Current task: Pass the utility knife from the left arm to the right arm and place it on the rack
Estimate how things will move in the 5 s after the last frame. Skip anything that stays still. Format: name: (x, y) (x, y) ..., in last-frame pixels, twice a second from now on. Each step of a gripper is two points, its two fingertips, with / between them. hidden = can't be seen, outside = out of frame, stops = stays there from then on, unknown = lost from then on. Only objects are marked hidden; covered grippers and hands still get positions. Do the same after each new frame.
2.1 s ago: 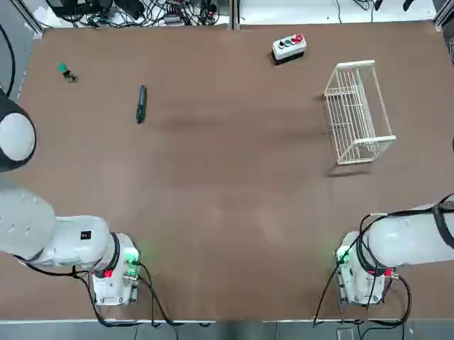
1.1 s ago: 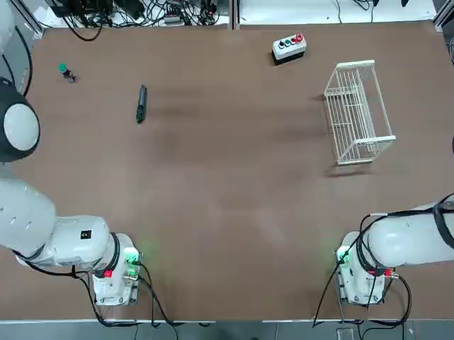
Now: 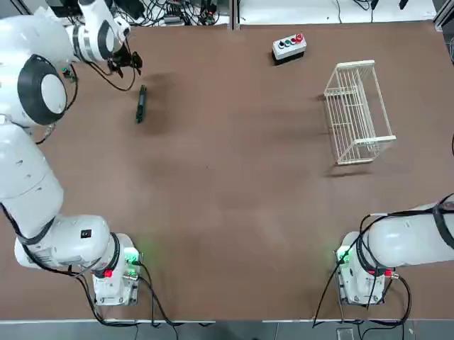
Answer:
dark green utility knife: (141, 104) (141, 104) (141, 104) (141, 104) (140, 103) (139, 102) (137, 87) (144, 69) (173, 61) (197, 54) (212, 45)
left gripper: (121, 77)/(140, 75) (127, 91)/(145, 89) (129, 99)/(146, 97) (131, 103)/(147, 101) (137, 103)/(143, 102) (136, 100)/(142, 100) (134, 86)/(140, 85) (141, 69)/(147, 66) (169, 65)/(174, 59) (192, 60)/(195, 52) (204, 52)/(207, 43)
right gripper: (373, 9)/(401, 9) (373, 9)/(402, 9) (373, 9)/(401, 9) (371, 10)/(399, 10) (370, 6)/(399, 5) (370, 5)/(399, 3) (367, 4)/(396, 2) (347, 7)/(371, 3) (305, 17)/(309, 6) (270, 28)/(275, 15) (242, 41)/(247, 24)

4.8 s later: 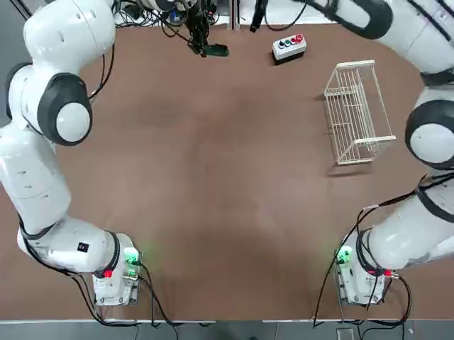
dark green utility knife: (210, 50) (215, 38) (218, 42) (219, 42) (216, 38) (216, 37) (216, 36) (216, 36) (216, 36) (216, 35) (219, 31)
left gripper: (203, 57)/(206, 47) (206, 46)/(208, 36) (210, 50)/(211, 40) (211, 51)/(212, 41) (210, 45)/(211, 36) (210, 45)/(211, 36) (210, 45)/(211, 36) (211, 45)/(211, 35) (211, 45)/(211, 35) (211, 44)/(211, 35) (206, 46)/(211, 26)
right gripper: (253, 32)/(258, 18) (226, 54)/(231, 33) (228, 50)/(231, 36) (228, 49)/(231, 37) (226, 52)/(229, 33) (223, 51)/(227, 32) (223, 50)/(227, 32) (223, 49)/(226, 31) (223, 48)/(226, 31) (223, 47)/(226, 31) (224, 43)/(227, 29)

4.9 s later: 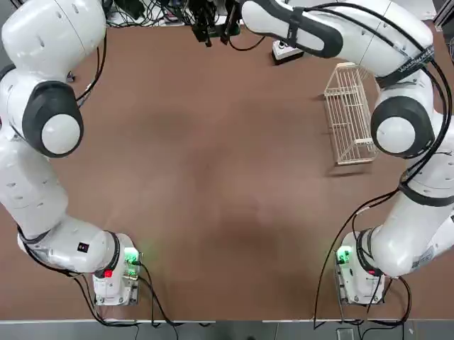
dark green utility knife: (219, 31) (219, 33) (231, 20) (251, 9) (295, 3) (338, 14) (366, 29) (365, 52) (355, 73) (358, 86) (355, 92)
left gripper: (209, 47)/(211, 27) (197, 41)/(210, 23) (176, 30)/(188, 25) (152, 20)/(163, 26) (116, 13)/(130, 20) (84, 15)/(98, 22) (65, 17)/(80, 24) (68, 22)/(83, 31) (72, 28)/(87, 39) (67, 23)/(82, 36) (61, 18)/(76, 27)
right gripper: (224, 44)/(227, 29) (225, 41)/(228, 27) (237, 30)/(238, 16) (256, 18)/(256, 6) (301, 12)/(301, 3) (338, 30)/(342, 18) (362, 48)/(369, 36) (361, 68)/(368, 57) (353, 86)/(360, 77) (355, 98)/(361, 89) (353, 103)/(359, 95)

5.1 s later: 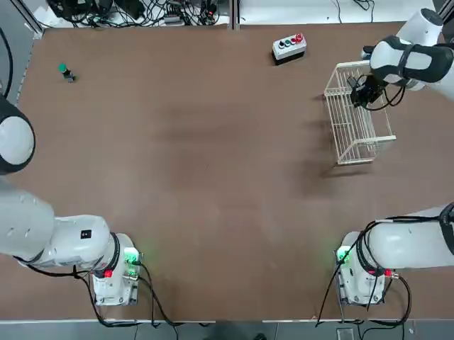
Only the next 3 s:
right gripper: (353, 104)/(359, 96) (350, 106)/(360, 98) (349, 103)/(360, 96) (367, 66)/(385, 61) (379, 29)/(403, 27) (383, 7)/(411, 7) (389, 5)/(417, 6)

